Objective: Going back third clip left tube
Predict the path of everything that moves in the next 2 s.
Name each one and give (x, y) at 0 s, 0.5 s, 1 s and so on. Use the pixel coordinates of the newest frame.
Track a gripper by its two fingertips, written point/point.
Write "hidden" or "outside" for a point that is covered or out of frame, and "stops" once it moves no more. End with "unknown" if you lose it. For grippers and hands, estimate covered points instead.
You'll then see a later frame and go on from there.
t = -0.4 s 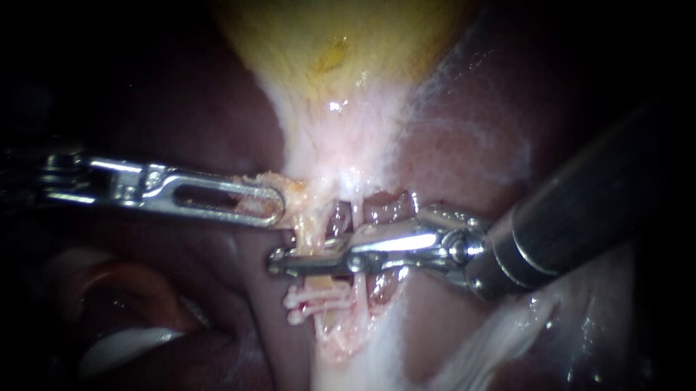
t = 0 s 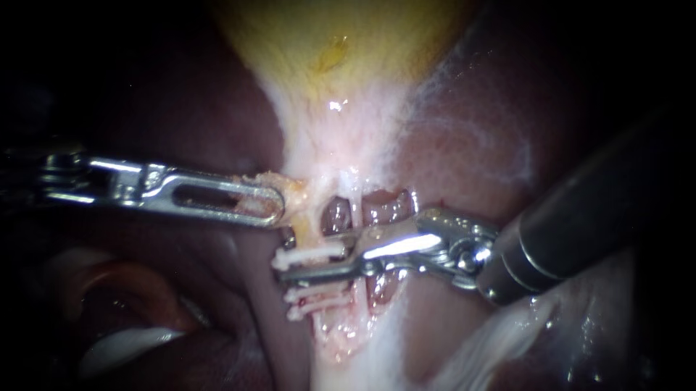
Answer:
white surgical clip: (308, 255) (304, 252) (304, 252) (304, 252) (323, 248)
left gripper: (285, 206)/(282, 199) (283, 206)/(280, 199) (283, 206)/(280, 199) (282, 205)/(278, 198) (312, 191)/(308, 182)
right gripper: (282, 235)/(277, 277) (290, 231)/(291, 283) (372, 205)/(374, 266) (428, 187)/(432, 253) (427, 188)/(431, 255)

